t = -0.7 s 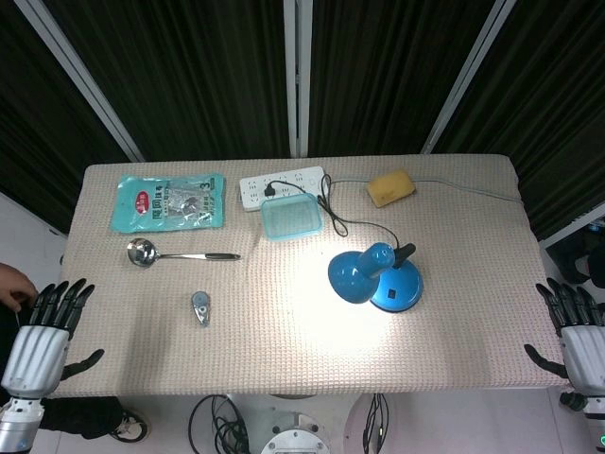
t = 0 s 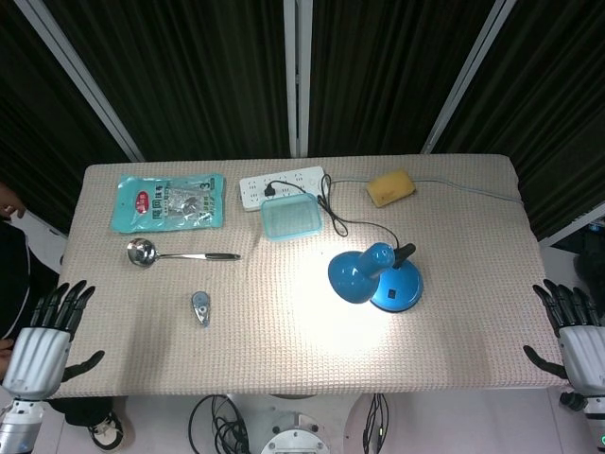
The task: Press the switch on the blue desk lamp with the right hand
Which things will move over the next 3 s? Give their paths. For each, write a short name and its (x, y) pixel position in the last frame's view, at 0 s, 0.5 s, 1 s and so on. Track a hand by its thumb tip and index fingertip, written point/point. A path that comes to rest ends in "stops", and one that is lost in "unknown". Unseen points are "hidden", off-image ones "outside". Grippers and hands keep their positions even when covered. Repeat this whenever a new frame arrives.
right robot hand: (525, 347)/(534, 286) (502, 333)/(498, 285) (456, 331)/(434, 295) (423, 323)/(400, 292) (414, 321)/(391, 291) stops

